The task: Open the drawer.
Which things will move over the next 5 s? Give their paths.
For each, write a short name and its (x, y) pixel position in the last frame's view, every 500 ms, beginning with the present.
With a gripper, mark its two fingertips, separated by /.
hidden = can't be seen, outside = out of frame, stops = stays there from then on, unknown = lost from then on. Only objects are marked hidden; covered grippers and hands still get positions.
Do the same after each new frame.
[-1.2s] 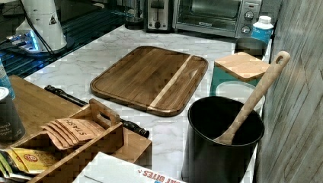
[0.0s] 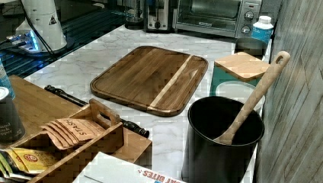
wooden drawer with black handle: (81, 125) (81, 125) (81, 125) (81, 125) (81, 125) (81, 125) (81, 125) (81, 125) (81, 125) (81, 125) (90, 118)
black robot gripper: outside outside (69, 80)/(106, 68) (82, 84)/(115, 71) (94, 90)/(123, 78) (88, 95)/(119, 84) (82, 101)/(115, 91) (78, 105)/(113, 97) (82, 107)/(118, 99) (84, 113)/(121, 108) (92, 106)/(127, 102)

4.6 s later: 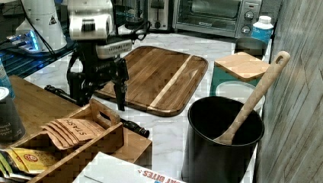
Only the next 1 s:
wooden drawer with black handle: (81, 125) (92, 117) (103, 108)
black robot gripper: (83, 114)/(122, 110) (94, 105)/(129, 100) (104, 95)/(136, 90)

